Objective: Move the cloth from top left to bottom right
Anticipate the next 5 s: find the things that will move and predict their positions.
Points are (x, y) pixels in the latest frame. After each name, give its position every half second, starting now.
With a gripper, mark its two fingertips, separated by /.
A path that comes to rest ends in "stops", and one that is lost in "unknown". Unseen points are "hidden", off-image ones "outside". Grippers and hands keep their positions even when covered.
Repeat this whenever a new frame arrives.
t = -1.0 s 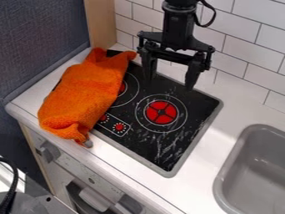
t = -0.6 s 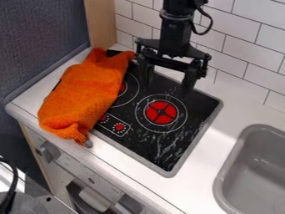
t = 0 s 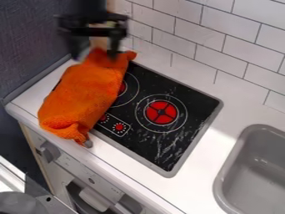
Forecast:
orange cloth: (85, 94) (85, 94) (85, 94) (85, 94) (85, 95) (85, 95) (102, 98) (120, 114) (135, 124) (144, 132) (148, 130)
black robot gripper: (75, 59)/(113, 60) (40, 67)/(75, 66) (46, 84)/(77, 84) (50, 94)/(73, 94) (53, 97)/(70, 97) (57, 89)/(67, 90) (85, 85)/(94, 86) (119, 105)/(128, 106) (144, 123)/(154, 125) (158, 136)/(172, 138) (160, 116)/(193, 120)

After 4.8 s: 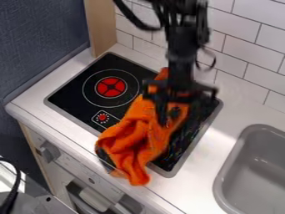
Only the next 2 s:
orange cloth: (145, 130) (153, 131) (158, 132) stops
black robot gripper: (162, 126)/(191, 129) (157, 102)/(196, 105) (145, 84)/(189, 87) (123, 73)/(165, 76) (101, 62)/(140, 66)

